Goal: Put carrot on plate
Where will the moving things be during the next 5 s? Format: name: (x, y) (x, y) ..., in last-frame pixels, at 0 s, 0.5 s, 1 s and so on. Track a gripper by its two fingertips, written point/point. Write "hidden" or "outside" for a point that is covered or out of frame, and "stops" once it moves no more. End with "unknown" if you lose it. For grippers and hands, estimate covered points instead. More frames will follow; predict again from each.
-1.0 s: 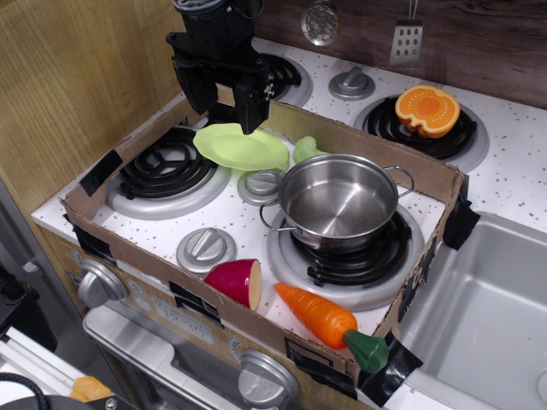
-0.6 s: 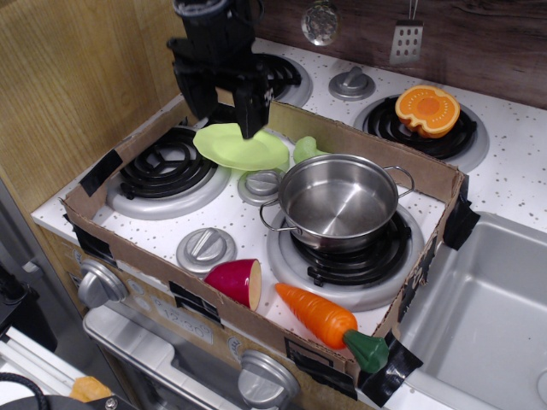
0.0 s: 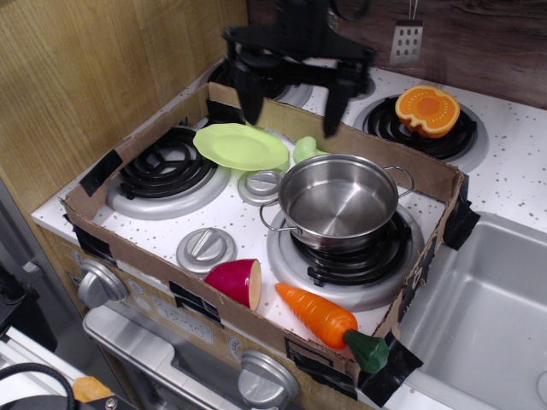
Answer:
orange toy carrot with green top: (332, 325) (332, 325) (332, 325) (332, 325) (341, 317) (351, 292) (351, 263) (304, 188) (257, 114) (227, 102) (235, 132)
black robot gripper: (252, 124)/(330, 136) (293, 226)/(369, 212) (309, 287)/(383, 262) (303, 326)/(372, 302) (307, 332)/(363, 307) (310, 309)/(357, 281) (309, 275)/(359, 249) (268, 199)/(318, 180) (227, 123)/(277, 111) (200, 109)/(246, 104) (212, 139)/(253, 136)

